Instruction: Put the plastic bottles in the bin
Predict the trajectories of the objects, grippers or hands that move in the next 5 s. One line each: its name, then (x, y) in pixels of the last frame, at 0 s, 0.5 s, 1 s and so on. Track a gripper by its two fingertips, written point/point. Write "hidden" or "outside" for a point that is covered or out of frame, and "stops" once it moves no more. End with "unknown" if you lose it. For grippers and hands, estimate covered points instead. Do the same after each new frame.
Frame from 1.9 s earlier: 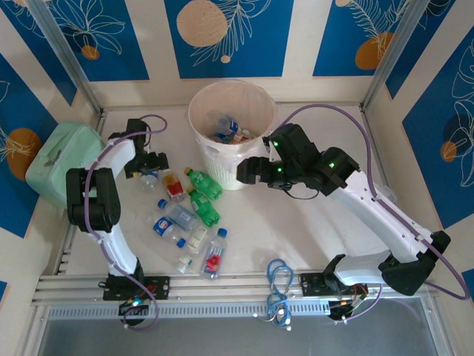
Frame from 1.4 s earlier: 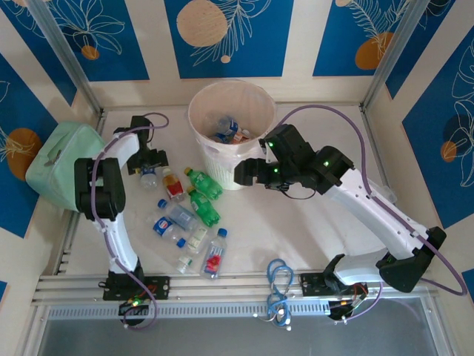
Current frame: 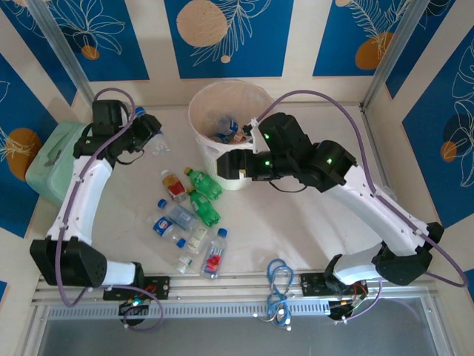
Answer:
clear bottle with blue Pepsi label: (152, 132) (182, 118) (212, 105) (221, 101) (230, 98) (237, 98) (236, 108) (236, 119) stops
robot's left gripper: (149, 136)/(159, 126) (196, 122)/(200, 111) (215, 113)/(215, 102) (219, 113)/(219, 103) (190, 119)/(201, 102) (168, 160)/(187, 147) (146, 186)/(168, 172) (141, 214)/(158, 201) (142, 227)/(156, 214) (142, 205)/(157, 192) (142, 208)/(157, 195)
robot's right gripper: (219, 168)/(242, 168) (207, 143)/(227, 147) (202, 133)/(221, 139) (205, 131)/(216, 135) (219, 121)/(232, 124) (230, 115)/(247, 118) (236, 113)/(259, 117) (217, 169)/(239, 162) (219, 204)/(242, 199) (216, 244)/(241, 241) (208, 247)/(233, 245)

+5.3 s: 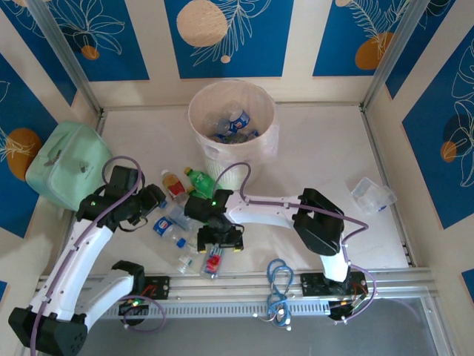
clear bottle with red flower label: (214, 255) (219, 254) (220, 254) (224, 241) (225, 166) (244, 91) (238, 113) (234, 132) (233, 134) (232, 137) (232, 138)
robot's left gripper: (144, 210)/(159, 197) (147, 208)/(162, 195) (150, 205)/(165, 193) (150, 202)/(165, 189) (155, 192)/(169, 180) (160, 194)/(174, 183) (164, 196)/(179, 186) (172, 201)/(189, 194) (191, 225)/(211, 227) (189, 230)/(211, 236) (189, 232)/(210, 239)
robot's right gripper: (209, 249)/(234, 248) (214, 246)/(234, 245) (216, 245)/(230, 245) (219, 232)/(233, 231) (226, 152)/(240, 153) (244, 83)/(258, 87) (223, 102)/(244, 103) (220, 107)/(243, 108) (250, 139)/(274, 142) (263, 158)/(286, 163) (268, 167)/(290, 174)

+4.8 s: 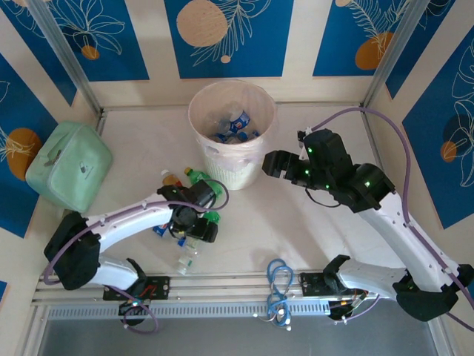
clear bottle with white and green label: (193, 245) (193, 245) (197, 239) (204, 217) (213, 183) (222, 149) (231, 126) (238, 110) (246, 93) (250, 126) (250, 125)
robot's left gripper: (188, 231)/(210, 238) (191, 233)/(209, 239) (195, 228)/(209, 233) (200, 198)/(214, 198) (213, 145)/(216, 135) (218, 132)/(214, 121) (218, 133)/(214, 123) (200, 136)/(207, 122) (176, 152)/(194, 141) (171, 157)/(190, 147) (169, 162)/(187, 152)
robot's right gripper: (268, 162)/(291, 168) (268, 171)/(290, 177) (270, 170)/(290, 177) (264, 166)/(283, 171) (246, 166)/(257, 171) (235, 164)/(245, 169) (237, 161)/(242, 163) (242, 133)/(249, 135) (248, 114)/(258, 115) (252, 110)/(271, 113) (233, 130)/(253, 127)

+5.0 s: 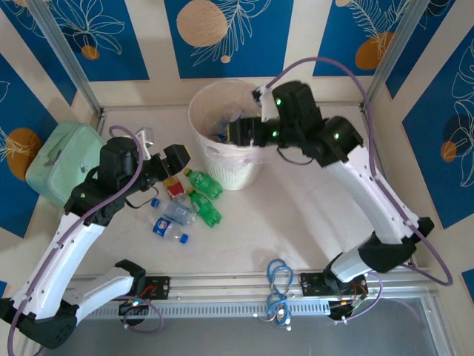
green bottle with yellow cap: (205, 208) (205, 208) (204, 208) (203, 208) (204, 208) (203, 200) (199, 191) (201, 188) (206, 177) (212, 165) (215, 152)
robot's left gripper: (168, 163)/(187, 152) (157, 181)/(176, 167) (158, 194)/(176, 180) (160, 196)/(177, 182) (161, 195)/(177, 181) (164, 194)/(179, 179) (182, 171)/(191, 158) (190, 165)/(195, 158) (194, 156)/(196, 152) (196, 139)/(197, 135) (197, 125)/(196, 121)
robot's right gripper: (232, 131)/(252, 129) (211, 217)/(230, 205) (210, 226)/(228, 215) (204, 221)/(222, 212) (206, 221)/(222, 213) (208, 215)/(222, 209) (205, 209)/(219, 202) (206, 209)/(220, 202) (209, 203)/(224, 197) (217, 177)/(241, 177) (218, 166)/(231, 174)

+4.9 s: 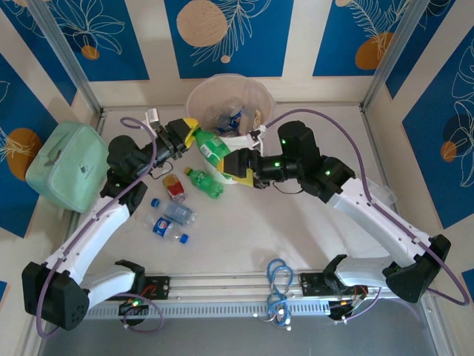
green bottle with yellow cap: (216, 153) (215, 150) (215, 148) (213, 146) (220, 102) (225, 115) (227, 118) (229, 122) (230, 125) stops
amber bottle with red label: (173, 185) (173, 185) (173, 185) (173, 185) (173, 185) (173, 185) (173, 185) (173, 185) (173, 185) (173, 168) (173, 150)
robot's left gripper: (197, 126)/(196, 122) (197, 125)/(195, 121) (198, 124)/(196, 120) (199, 128)/(194, 118) (168, 141)/(179, 125) (152, 173)/(170, 158) (152, 180)/(172, 167) (158, 181)/(177, 171) (162, 183)/(181, 175) (164, 183)/(178, 177) (158, 173)/(170, 166)
robot's right gripper: (219, 168)/(233, 176) (220, 166)/(229, 171) (223, 157)/(233, 163) (222, 155)/(230, 160) (226, 114)/(237, 119) (222, 106)/(242, 112) (224, 127)/(245, 128) (232, 182)/(252, 179) (230, 181)/(251, 179) (230, 181)/(250, 179) (229, 174)/(249, 173)

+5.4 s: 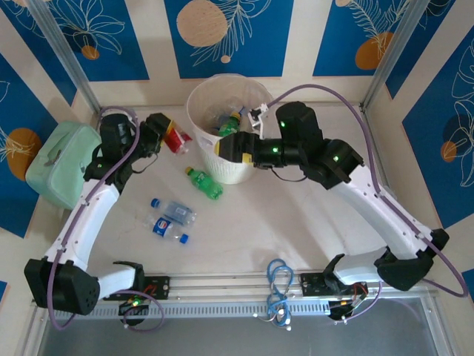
amber bottle with red label: (173, 136) (196, 113) (211, 99) (219, 93) (234, 88) (224, 108) (212, 122) stops
robot's left gripper: (165, 132)/(169, 120) (199, 96)/(195, 85) (211, 90)/(205, 80) (207, 103)/(200, 85) (165, 139)/(177, 121) (162, 167)/(177, 149) (165, 175)/(177, 158) (177, 174)/(187, 160) (183, 177)/(192, 165) (186, 176)/(194, 165) (188, 176)/(193, 169)
robot's right gripper: (217, 150)/(236, 154) (210, 112)/(224, 125) (211, 108)/(221, 117) (218, 102)/(227, 110) (234, 98)/(246, 105) (226, 102)/(247, 111) (227, 113)/(248, 118) (239, 165)/(260, 165) (243, 172)/(264, 172) stops

